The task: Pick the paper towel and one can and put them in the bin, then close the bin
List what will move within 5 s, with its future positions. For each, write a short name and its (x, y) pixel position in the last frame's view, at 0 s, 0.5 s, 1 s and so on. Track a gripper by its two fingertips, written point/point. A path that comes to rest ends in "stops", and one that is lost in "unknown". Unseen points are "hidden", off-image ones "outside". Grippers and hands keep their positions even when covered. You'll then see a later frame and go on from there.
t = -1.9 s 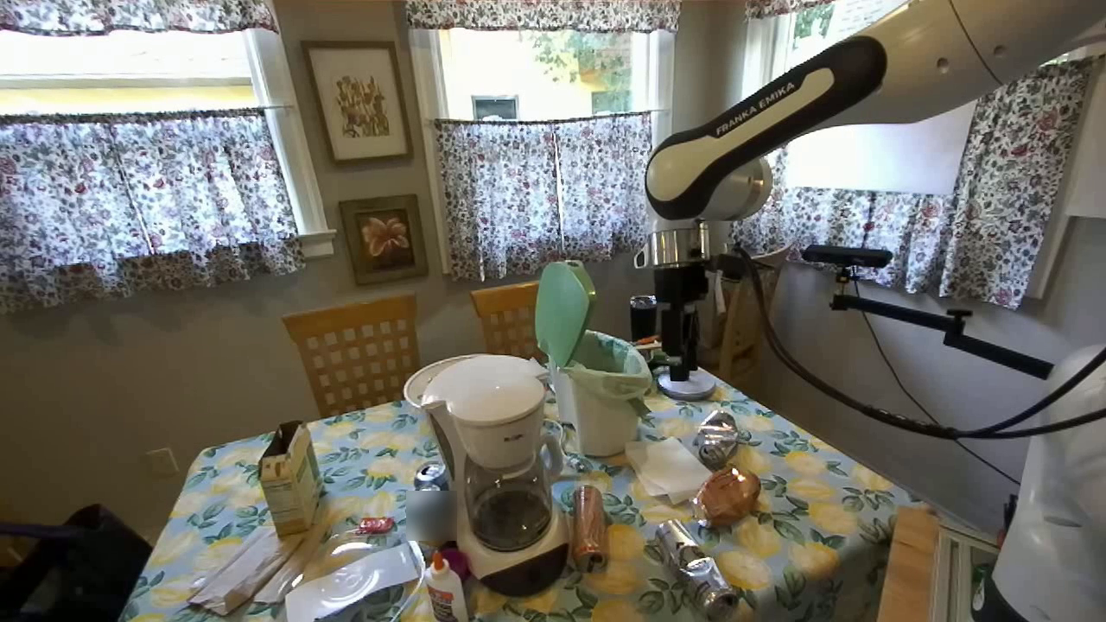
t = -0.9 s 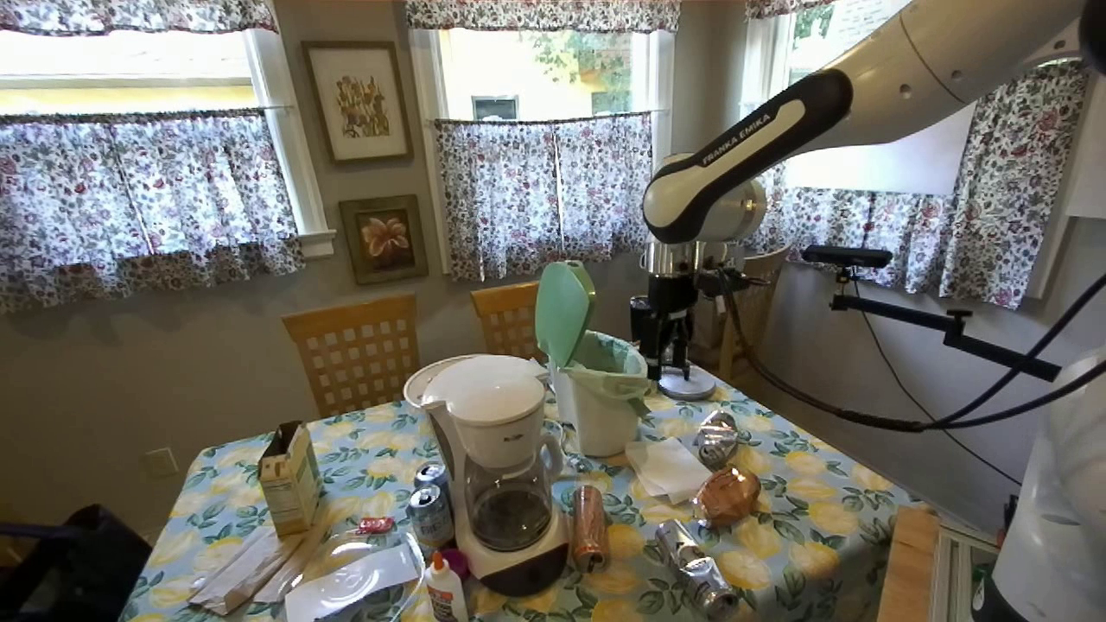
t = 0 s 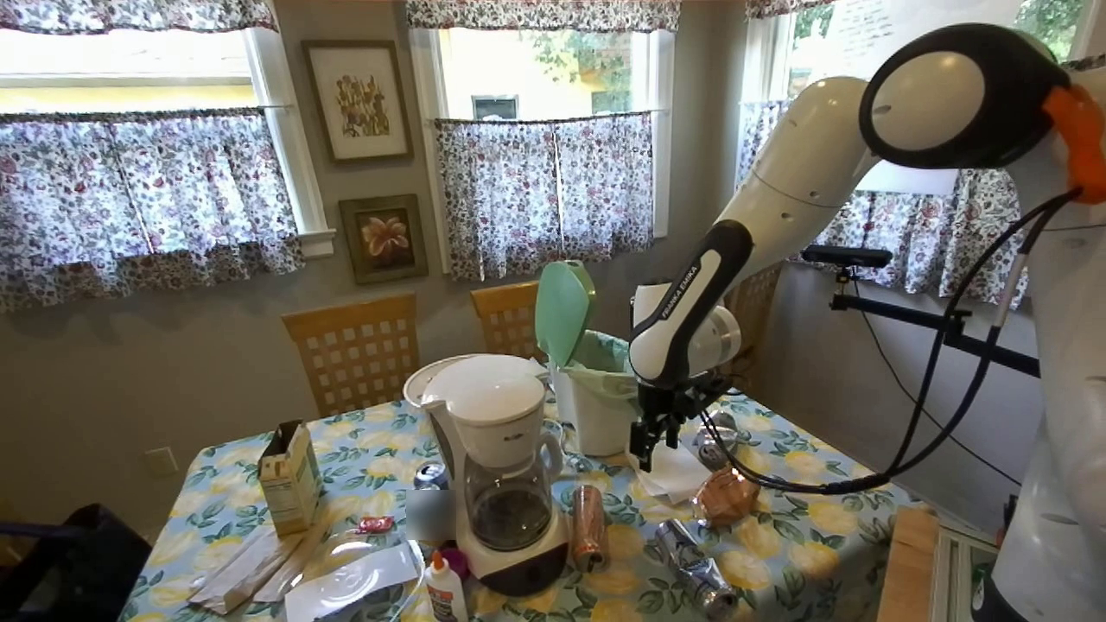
gripper: (672, 446)/(647, 468) (681, 452)/(657, 474) (684, 456)/(660, 480) (679, 461)/(657, 487) (671, 473)/(657, 491) (665, 478)/(663, 481) (661, 475)/(659, 477) (662, 466)/(648, 482) (670, 463)/(648, 490) (670, 476)/(660, 492) (660, 480)/(660, 480)

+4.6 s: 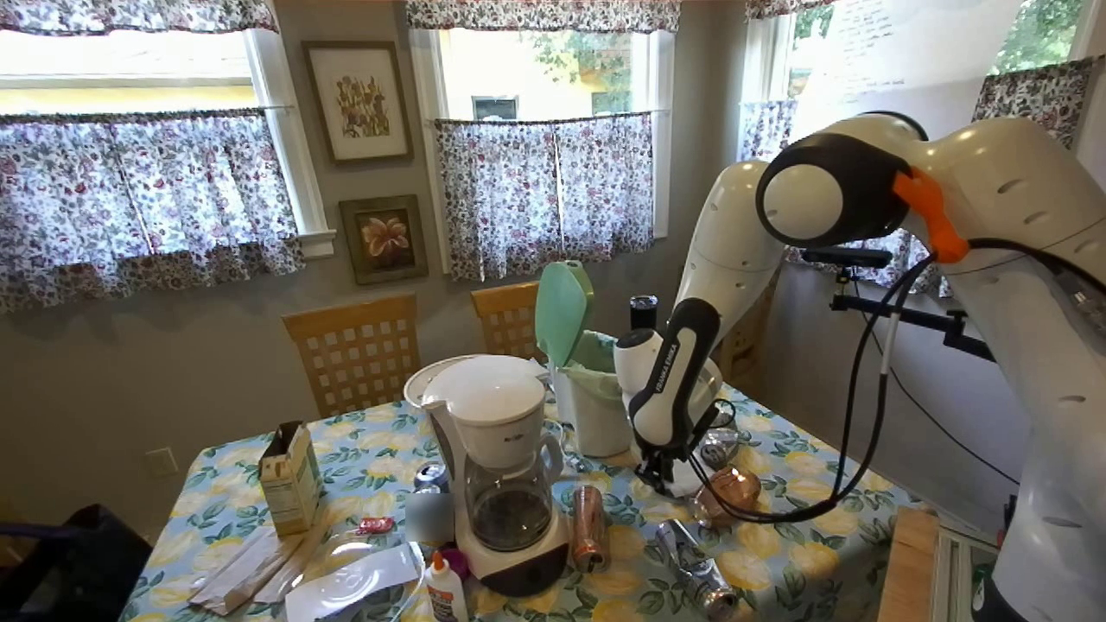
white paper towel: (674, 472) (671, 466) (677, 454) (683, 449) (689, 449) (700, 457) (713, 465) (731, 466) stops
gripper: (669, 478)/(661, 490) (659, 477)/(658, 477) (664, 455)/(664, 455) (674, 446)/(674, 446) (674, 433)/(674, 433) (686, 443)/(686, 443) (697, 450)/(696, 451) (715, 447)/(715, 448) (727, 449)/(727, 450) (729, 451)/(728, 451) (719, 454)/(719, 455)

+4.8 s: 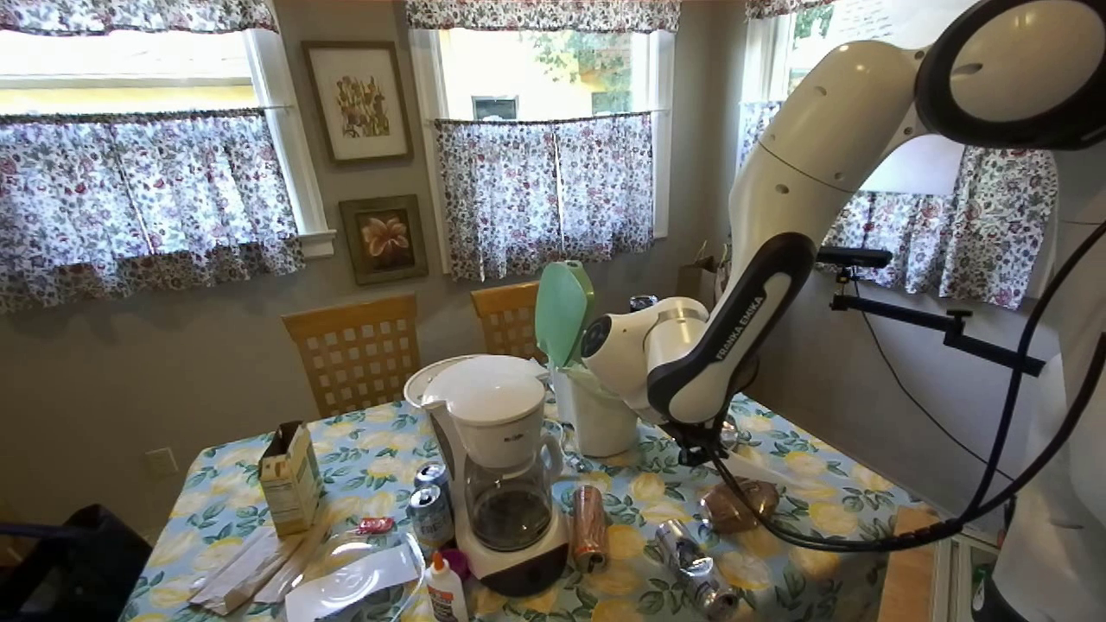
white paper towel: (740, 468) (736, 472) (732, 476) (731, 478) (728, 479) (720, 479) stops
gripper: (723, 452)/(722, 452) (715, 459)/(715, 459) (708, 465)/(707, 465) (702, 468)/(702, 468) (701, 467)/(700, 474) (700, 452)/(694, 484) (693, 443)/(683, 489) (679, 444)/(668, 488) (692, 455)/(682, 496) (709, 454)/(700, 494) (716, 455)/(711, 493)

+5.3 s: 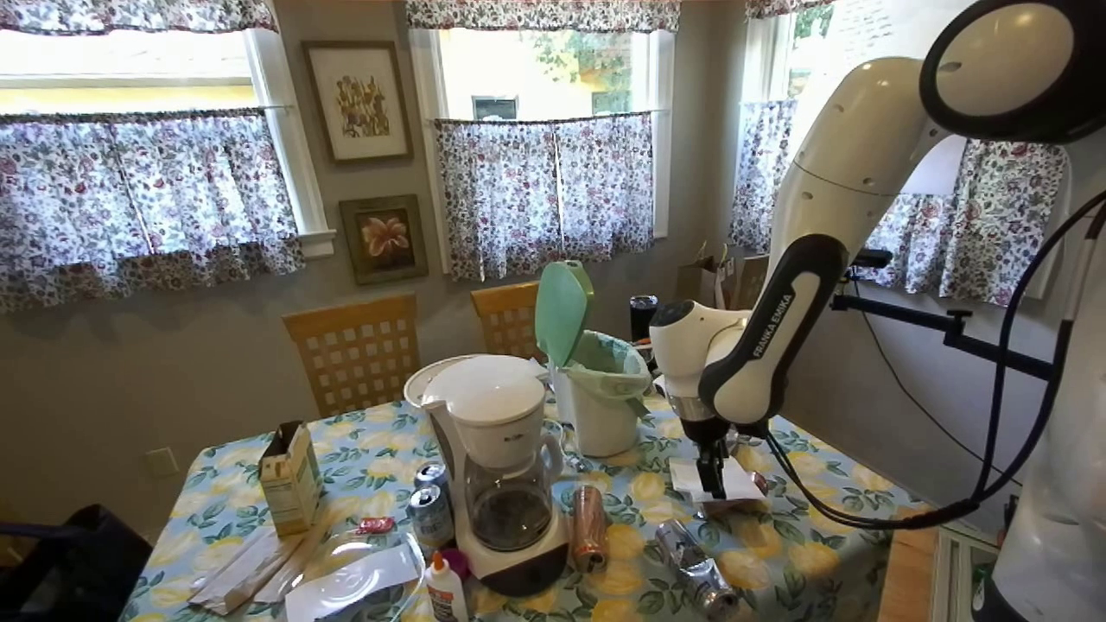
white paper towel: (717, 479) (717, 479) (717, 479) (717, 479) (717, 479) (717, 479) (716, 477) (713, 474) (711, 466) (708, 459) (703, 439)
crushed copper can: (729, 496) (729, 496) (729, 496) (729, 496) (729, 496) (729, 496) (729, 495) (727, 492) (722, 482) (718, 472) (712, 451)
gripper: (723, 456)/(720, 494) (724, 457)/(724, 494) (726, 468)/(728, 506) (730, 473)/(733, 510) (726, 474)/(731, 512) (720, 476)/(724, 514) (718, 475)/(720, 513) (719, 482)/(720, 506) (719, 492)/(719, 495) (711, 482)/(710, 483) (710, 453)/(710, 454)

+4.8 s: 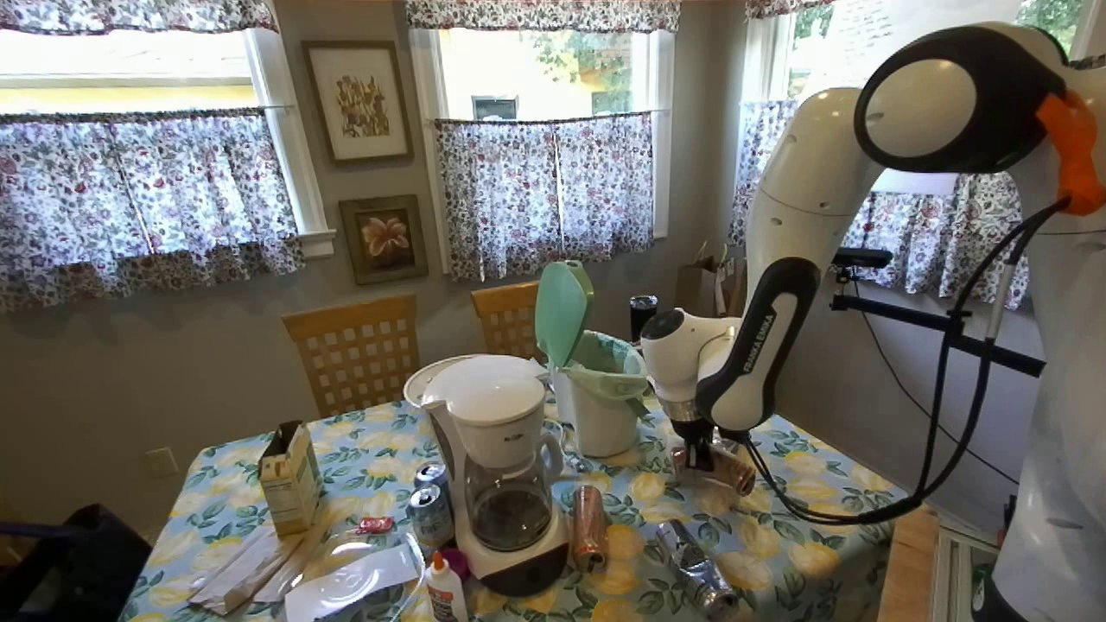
white paper towel: (707, 454) (698, 417) (681, 373) (662, 330) (646, 311) (629, 311) (613, 321) (602, 336) (597, 345) (594, 353) (593, 359)
crushed copper can: (715, 466) (708, 428) (692, 380) (675, 335) (659, 315) (641, 313) (625, 321) (615, 331) (611, 341) hidden hidden
gripper: (708, 467)/(708, 468) (706, 429)/(706, 430) (687, 379)/(686, 380) (671, 335)/(670, 336) (654, 311)/(654, 312) (635, 313)/(635, 314) (619, 317)/(618, 318) (609, 326)/(609, 327) (607, 333)/(606, 334) (612, 330)/(601, 339) (617, 323)/(595, 341)

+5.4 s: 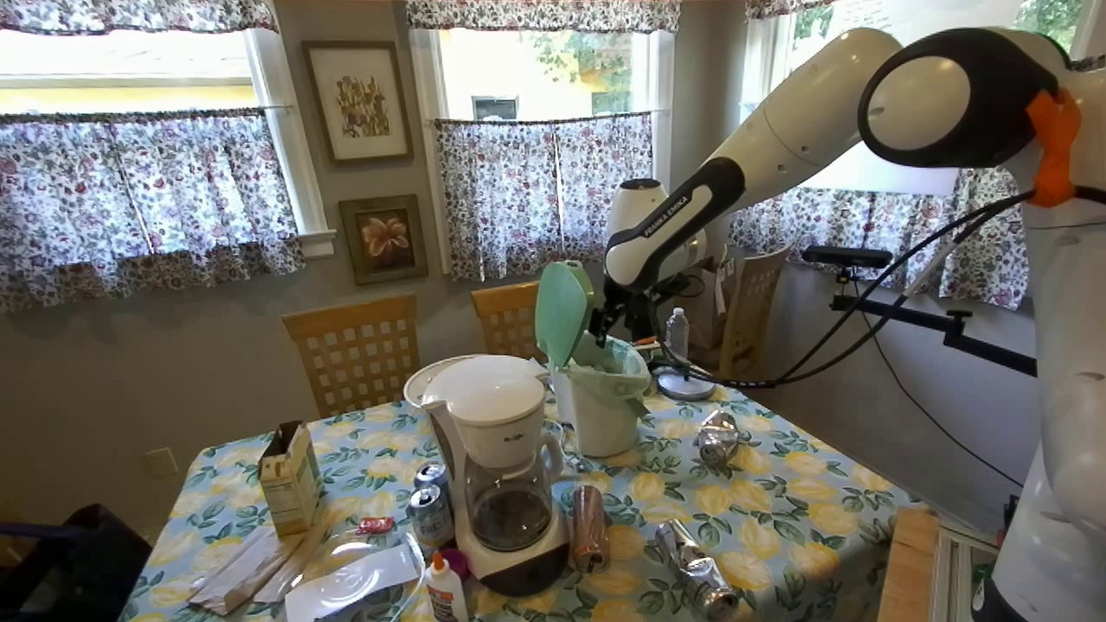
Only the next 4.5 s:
green bin lid: (563, 313) (563, 313) (563, 313) (563, 313) (563, 313) (563, 313) (563, 313) (564, 313) (579, 322) (591, 343)
gripper: (629, 327)/(603, 345) (652, 335)/(624, 354) (658, 343)/(631, 364) (647, 326)/(620, 347) (631, 302)/(603, 322) (623, 281)/(595, 300) (613, 277)/(585, 295) (609, 281)/(582, 300) (620, 279)/(590, 298) (638, 287)/(606, 306)

